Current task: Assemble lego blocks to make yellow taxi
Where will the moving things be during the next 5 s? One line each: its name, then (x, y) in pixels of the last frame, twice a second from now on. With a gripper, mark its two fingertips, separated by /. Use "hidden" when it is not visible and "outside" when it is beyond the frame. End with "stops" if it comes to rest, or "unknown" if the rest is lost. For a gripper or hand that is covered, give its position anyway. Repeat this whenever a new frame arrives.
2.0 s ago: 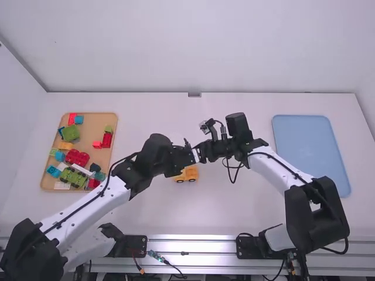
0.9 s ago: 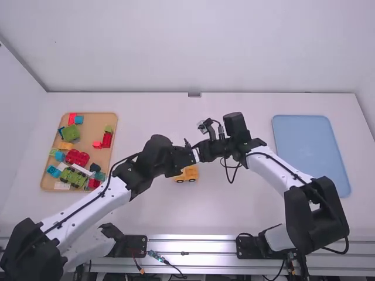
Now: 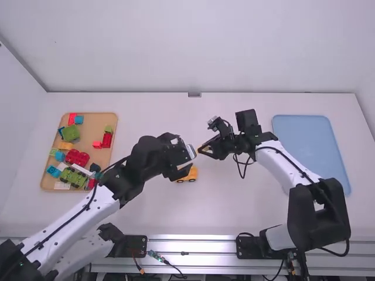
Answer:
small yellow lego brick: (202, 150) (205, 152) (200, 157) (198, 155) (199, 155) (199, 153) (199, 153) (199, 154) (203, 159) (208, 165) (217, 171)
robot's left gripper: (179, 137)/(191, 162) (173, 131)/(184, 156) (189, 140)/(189, 164) (197, 142)/(197, 163) (194, 144)/(195, 162) (195, 149)/(195, 159) (195, 148)/(196, 157) (195, 149)/(195, 157) (200, 152)/(201, 160) (205, 160)/(206, 167) (216, 168)/(216, 174)
robot's right gripper: (199, 150)/(202, 147) (203, 155)/(205, 148) (197, 163)/(197, 155) (197, 159)/(197, 151) (198, 159)/(197, 152) (198, 158)/(198, 150) (198, 165)/(198, 145) (198, 166)/(198, 142) (214, 155)/(222, 134) (227, 151)/(243, 132) (227, 154)/(245, 136)

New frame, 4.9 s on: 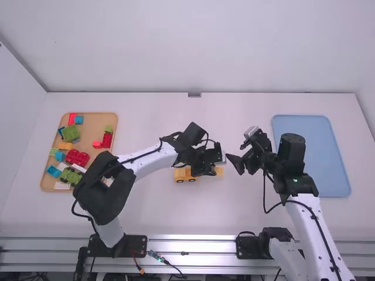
small yellow lego brick: (217, 171) (217, 173) (217, 174) (217, 174) (216, 174) (216, 174) (216, 174) hidden hidden hidden (216, 162)
robot's left gripper: (215, 167)/(215, 173) (216, 169)/(217, 175) (215, 168)/(216, 174) (212, 162)/(215, 183) (208, 145)/(214, 167) (167, 120)/(182, 136) (161, 123)/(178, 140) (157, 122)/(176, 138) stops
robot's right gripper: (227, 154)/(245, 137) (229, 153)/(249, 137) (233, 154)/(253, 137) (232, 154)/(252, 138) (235, 153)/(255, 137) (225, 164)/(238, 144) (217, 182)/(220, 162) (216, 184)/(218, 164) (217, 178)/(218, 170) (213, 174)/(215, 170) (210, 161)/(216, 160)

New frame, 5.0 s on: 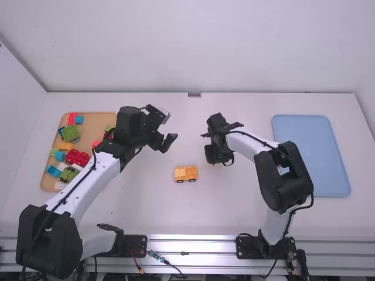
small yellow lego brick: (216, 162) (219, 165) (223, 168) hidden hidden hidden hidden (221, 172) stops
robot's left gripper: (157, 120)/(176, 135) (158, 120)/(177, 133) (158, 120)/(177, 134) (158, 120)/(177, 134) (159, 120)/(178, 134) (159, 120)/(178, 134) (159, 119)/(178, 133) (162, 127)/(178, 144) (175, 139)/(181, 163) (182, 152)/(185, 177) (187, 160)/(187, 183)
robot's right gripper: (210, 161)/(216, 160) (226, 164)/(230, 168) (224, 167)/(225, 171) (220, 168)/(221, 173) (218, 163)/(222, 179) (218, 159)/(225, 178) (223, 147)/(237, 167) (232, 141)/(256, 137) (228, 167)/(230, 144) (224, 173)/(225, 149) (222, 181)/(223, 157)

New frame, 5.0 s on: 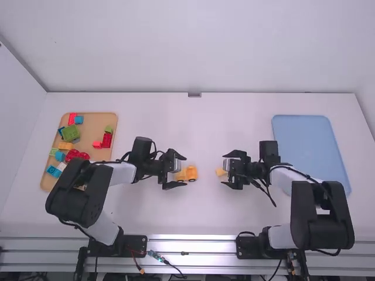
small yellow lego brick: (221, 172) (221, 172) (221, 172) (221, 172) (221, 172) (221, 171) (220, 170) (217, 167) (207, 169) (201, 166) (196, 168)
robot's left gripper: (187, 160)/(187, 183) (185, 161)/(187, 185) (185, 163)/(187, 185) (185, 163)/(187, 185) (185, 162)/(187, 185) (185, 162)/(187, 185) (184, 165)/(186, 187) (187, 166)/(187, 183) stops
robot's right gripper: (222, 181)/(223, 157) (223, 180)/(221, 157) (223, 181)/(219, 161) (222, 179)/(219, 159) (220, 181)/(217, 165) (220, 176)/(218, 168) (219, 176)/(218, 170) (216, 170)/(215, 165) (203, 170)/(202, 164) (200, 167)/(199, 162) (198, 171)/(199, 165)

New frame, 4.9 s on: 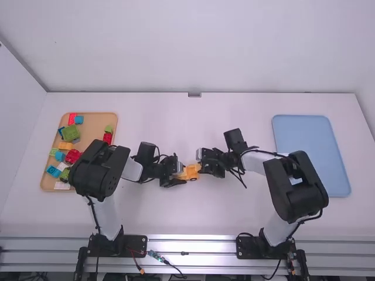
small yellow lego brick: (196, 167) (197, 169) (192, 171) (190, 173) stops
robot's right gripper: (198, 170)/(198, 164) (197, 172)/(197, 166) (192, 177)/(192, 170) (192, 177)/(192, 171) (191, 176)/(190, 170) (191, 176)/(190, 170) (191, 180)/(190, 166) (192, 183)/(191, 166) (193, 167)/(193, 167) (193, 172)/(193, 172) (191, 173)/(191, 173)

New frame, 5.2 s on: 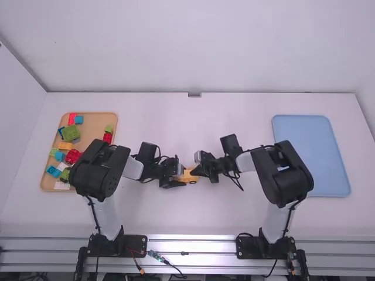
small yellow lego brick: (190, 173) (190, 174) (189, 172) (190, 166) stops
yellow lego car with wheels: (187, 176) (187, 176) (187, 175) (187, 169) stops
robot's left gripper: (186, 171)/(186, 184) (186, 171)/(186, 184) (187, 170)/(186, 183) (186, 164)/(186, 177) (186, 161)/(186, 182) (161, 134)/(167, 155) (80, 130)/(103, 125) (59, 151)/(75, 132) (54, 144)/(68, 123) (58, 143)/(71, 124) (62, 145)/(71, 130)
robot's right gripper: (191, 174)/(191, 174) (188, 176)/(188, 176) (195, 166)/(195, 166) (204, 166)/(205, 152) (205, 170)/(208, 146) (205, 169)/(208, 145) (204, 166)/(208, 142) (202, 163)/(208, 139) stops

